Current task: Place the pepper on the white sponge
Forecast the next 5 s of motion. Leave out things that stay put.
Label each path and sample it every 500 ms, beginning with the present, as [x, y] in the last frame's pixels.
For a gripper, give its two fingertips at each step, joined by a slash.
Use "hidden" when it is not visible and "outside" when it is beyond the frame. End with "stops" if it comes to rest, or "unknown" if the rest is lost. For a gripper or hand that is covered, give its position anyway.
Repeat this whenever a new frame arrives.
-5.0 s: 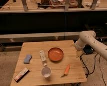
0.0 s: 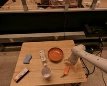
orange pepper with green stem: [67, 71] [66, 70] [65, 69] [65, 68] [64, 67] [63, 66] [62, 65] [62, 65] [61, 64] [60, 63] [60, 62]
robot's right gripper: [74, 70]/[65, 61] [74, 70]/[65, 62] [74, 70]/[65, 62] [74, 70]/[66, 63] [73, 69]/[68, 65] [72, 68]/[70, 66] [70, 66]/[69, 65] [69, 64]/[67, 63] [67, 62]/[66, 61] [66, 61]/[64, 60] [63, 58]/[61, 57]

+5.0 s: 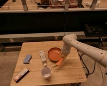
orange pepper with green stem: [60, 62] [58, 61] [56, 61] [54, 60] [52, 59] [50, 59] [48, 58] [46, 57] [44, 56] [41, 55] [34, 54]
robot's right gripper: [63, 58]/[61, 57] [60, 56]/[58, 54] [57, 55]/[55, 53] [58, 55]/[53, 52] [55, 54]/[52, 52] [53, 53]/[51, 51] [50, 52]/[47, 50] [47, 52]/[44, 51] [47, 53]/[44, 51] [46, 52]/[43, 50] [37, 50]/[37, 50]

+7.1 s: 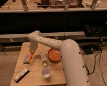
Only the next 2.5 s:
orange pepper with green stem: [29, 58] [28, 58] [27, 59] [26, 59] stops
robot's right gripper: [32, 53]/[31, 52] [30, 53]/[29, 53] [28, 54]/[28, 53] [28, 54]/[26, 54] [31, 55]/[23, 53] [31, 55]/[22, 53]

